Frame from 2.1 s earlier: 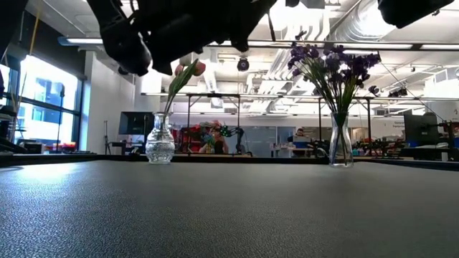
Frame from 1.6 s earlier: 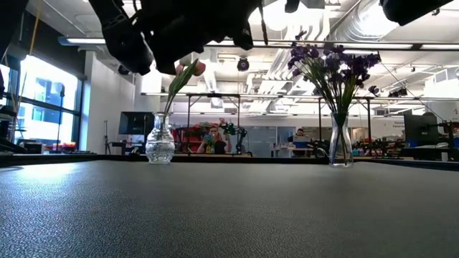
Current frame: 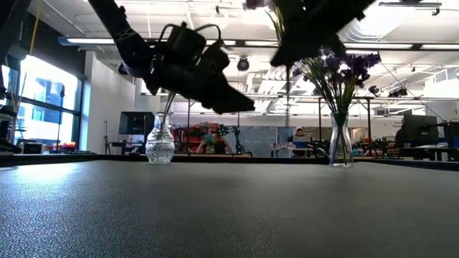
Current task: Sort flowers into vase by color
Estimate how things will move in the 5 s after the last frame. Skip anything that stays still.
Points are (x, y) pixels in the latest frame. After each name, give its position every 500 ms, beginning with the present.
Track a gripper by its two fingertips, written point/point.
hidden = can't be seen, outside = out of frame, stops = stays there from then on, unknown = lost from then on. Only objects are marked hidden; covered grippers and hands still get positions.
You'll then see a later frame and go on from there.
purple flower stem: (283, 50) (343, 37) (334, 56) (333, 73) (333, 86) (336, 88) (339, 90) (340, 91) stops
left gripper: (255, 109)/(253, 102) (239, 132)/(237, 125) (245, 124)/(243, 118) (247, 122)/(245, 115) (248, 120)/(246, 113) (249, 120)/(247, 112) (250, 119)/(248, 111) (250, 119)/(248, 111) (251, 118)/(249, 110) (251, 113)/(249, 105) (251, 106)/(249, 97)
right gripper: (271, 63)/(277, 64) (331, 46)/(337, 47) (323, 66)/(329, 67) (325, 83)/(331, 84) (327, 96)/(334, 98) (329, 93)/(338, 95) (331, 90)/(342, 93) (332, 83)/(348, 85) (333, 79)/(351, 79) (329, 62)/(344, 65) (321, 36)/(333, 43)

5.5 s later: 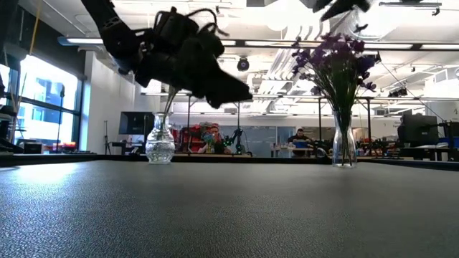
white tulip: hidden hidden hidden hidden hidden hidden hidden hidden (27, 145) (95, 102) hidden
left gripper: (252, 98)/(249, 90) (245, 83)/(243, 75) (241, 74)/(239, 66) outside outside outside outside outside outside (126, 88)/(129, 83) (146, 46)/(146, 40)
right gripper: (313, 11)/(321, 20) (313, 47)/(322, 51) (305, 66)/(314, 69) (285, 62)/(291, 66) (265, 58)/(269, 63) (259, 62)/(261, 67) (261, 70)/(263, 74) (262, 67)/(264, 73) (270, 62)/(273, 69) (305, 60)/(308, 65) (304, 61)/(308, 66)

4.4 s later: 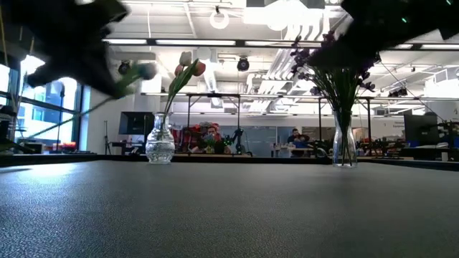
white tulip: (95, 102) hidden hidden (155, 44) (157, 50) (161, 61) (166, 76) (171, 91) stops
left gripper: (122, 97)/(125, 92) (142, 54)/(142, 49) (162, 11)/(159, 6) (158, 34)/(155, 30) (160, 34)/(157, 31) (162, 39)/(158, 37) (164, 46)/(158, 48) (165, 53)/(158, 58) (169, 32)/(165, 40) (180, 31)/(179, 29) (186, 32)/(185, 29)
right gripper: (305, 60)/(308, 65) (304, 61)/(308, 66) (304, 62)/(307, 66) (295, 56)/(297, 62) (292, 67)/(294, 72) (295, 69)/(297, 74) (302, 65)/(305, 71) (310, 62)/(313, 67) (348, 23)/(351, 28) (365, 23)/(367, 28) (387, 20)/(389, 25)

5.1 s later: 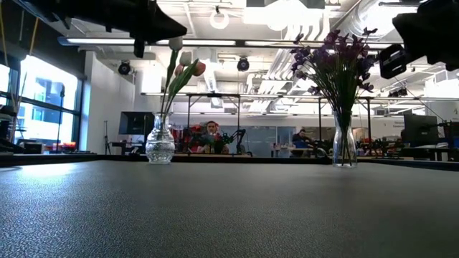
left gripper: (186, 32)/(186, 29) (175, 51)/(174, 48) (161, 64)/(160, 60) (139, 54)/(137, 51) (121, 66)/(120, 62) (118, 65)/(117, 61) stops
right gripper: (392, 19)/(394, 23) (392, 28)/(394, 33) (392, 37)/(394, 42) (389, 40)/(392, 44) (389, 41)/(391, 45) (386, 43)/(389, 47) stops

